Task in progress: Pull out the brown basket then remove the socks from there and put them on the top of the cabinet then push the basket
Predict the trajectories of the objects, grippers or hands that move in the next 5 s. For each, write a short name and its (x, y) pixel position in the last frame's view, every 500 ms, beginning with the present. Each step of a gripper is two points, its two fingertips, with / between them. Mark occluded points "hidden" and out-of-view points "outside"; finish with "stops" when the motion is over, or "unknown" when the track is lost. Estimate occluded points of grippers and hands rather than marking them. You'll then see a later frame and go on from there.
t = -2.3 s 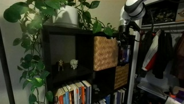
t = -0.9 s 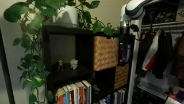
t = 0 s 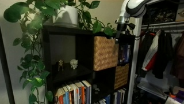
gripper: (118, 43)/(116, 44) (113, 37)/(112, 39) (111, 37)/(110, 40) (110, 39)/(109, 42) (110, 39)/(109, 43) (111, 40)/(111, 42) (113, 40)/(113, 42) (115, 40)/(115, 42) (116, 40)/(117, 42) (116, 40)/(117, 42) (117, 38)/(115, 40)

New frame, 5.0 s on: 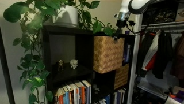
white sock: hidden hidden hidden hidden (116, 41) (117, 40) (118, 35) (118, 30) (117, 29) (115, 29) (114, 30)
gripper: (117, 38)/(115, 40) (118, 35)/(115, 38) (120, 37)/(116, 39) (117, 39)/(112, 41) (115, 41)/(112, 42) (115, 40)/(113, 40) (117, 34)/(116, 35) (118, 28)/(117, 29) (116, 28)/(115, 28) (113, 30)/(112, 30) (114, 27)/(111, 29)

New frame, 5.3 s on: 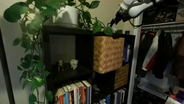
striped sock with orange patch: hidden hidden hidden hidden hidden hidden hidden hidden (118, 36) (118, 32) (118, 28)
gripper: (116, 24)/(111, 26) (117, 24)/(112, 26) (119, 27)/(114, 29) (120, 35)/(115, 36) (119, 41)/(114, 42) (117, 45)/(113, 46) (115, 47)/(113, 48) (115, 45)/(114, 46) (116, 38)/(115, 39) (117, 32)/(116, 33) (117, 27)/(116, 27)

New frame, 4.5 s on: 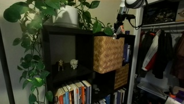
striped sock with orange patch: (118, 32) (118, 28) (117, 26) (115, 26) (112, 28) (112, 29) stops
gripper: (117, 33)/(115, 33) (117, 27)/(116, 28) (116, 25)/(114, 25) (113, 25)/(111, 25) (110, 28)/(108, 28) (111, 28)/(107, 29) (113, 26)/(107, 27) (114, 25)/(108, 25) (118, 24)/(112, 24) (121, 27)/(115, 27) (123, 31)/(120, 31)

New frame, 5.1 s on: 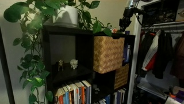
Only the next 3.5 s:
gripper: (123, 32)/(121, 31) (123, 36)/(123, 36) (121, 41)/(121, 41) (117, 44)/(117, 44) (114, 44)/(114, 44) (112, 44)/(112, 44) (112, 44)/(111, 44) (115, 45)/(113, 45)

